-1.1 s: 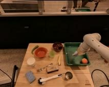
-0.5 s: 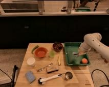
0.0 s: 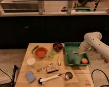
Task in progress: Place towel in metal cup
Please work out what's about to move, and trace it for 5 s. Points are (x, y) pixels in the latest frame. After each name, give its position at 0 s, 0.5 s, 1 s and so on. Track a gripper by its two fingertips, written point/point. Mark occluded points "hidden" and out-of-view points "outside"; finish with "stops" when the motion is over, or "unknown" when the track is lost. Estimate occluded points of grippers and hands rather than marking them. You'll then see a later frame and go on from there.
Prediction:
small gray towel: (76, 53) (75, 56) (72, 60) (71, 65) (70, 69) (69, 73) (69, 75) (69, 76) (68, 75) (68, 75) (67, 75)
robot's right gripper: (80, 54)/(79, 50) (78, 55)/(78, 54) (76, 59)/(75, 58) (74, 63)/(73, 62) (73, 66)/(73, 66) (73, 70)/(72, 70) (73, 73)/(72, 72) (72, 73)/(71, 72) (71, 72)/(71, 71) (71, 71)/(70, 71) (71, 72)/(69, 71)

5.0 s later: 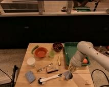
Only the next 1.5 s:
small gray towel: (67, 75) (68, 76) (69, 76) (69, 77)
robot's right gripper: (71, 72)/(69, 71) (74, 74)/(66, 70) (78, 75)/(65, 68) (79, 74)/(66, 67)

